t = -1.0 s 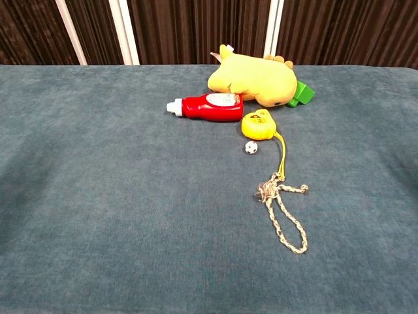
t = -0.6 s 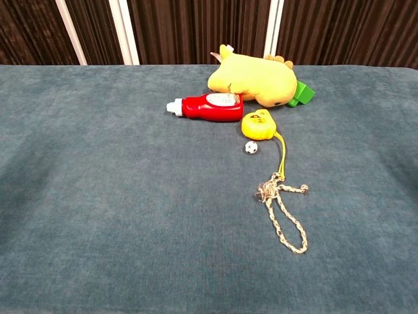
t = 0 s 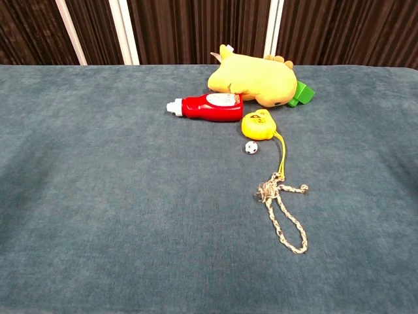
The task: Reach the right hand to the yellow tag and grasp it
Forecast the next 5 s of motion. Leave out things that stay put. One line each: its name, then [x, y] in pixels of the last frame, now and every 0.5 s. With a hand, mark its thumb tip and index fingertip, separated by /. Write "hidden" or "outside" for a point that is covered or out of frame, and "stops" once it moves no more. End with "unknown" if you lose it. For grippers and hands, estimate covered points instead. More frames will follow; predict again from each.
small soccer ball: [251, 148] [251, 148] [251, 148] [251, 148] [251, 148] [251, 148] [251, 148] [251, 148] [251, 148] [250, 147] [255, 116]
five-fingered robot hand: outside [417, 154]/[408, 89] [348, 150]/[314, 83] [278, 150]/[253, 108] [254, 143]/[241, 121] [256, 151]/[246, 133] [255, 155]/[248, 138] [253, 153]/[248, 140] [252, 153]/[248, 141] [250, 152]/[247, 141] [257, 121]/[253, 108]

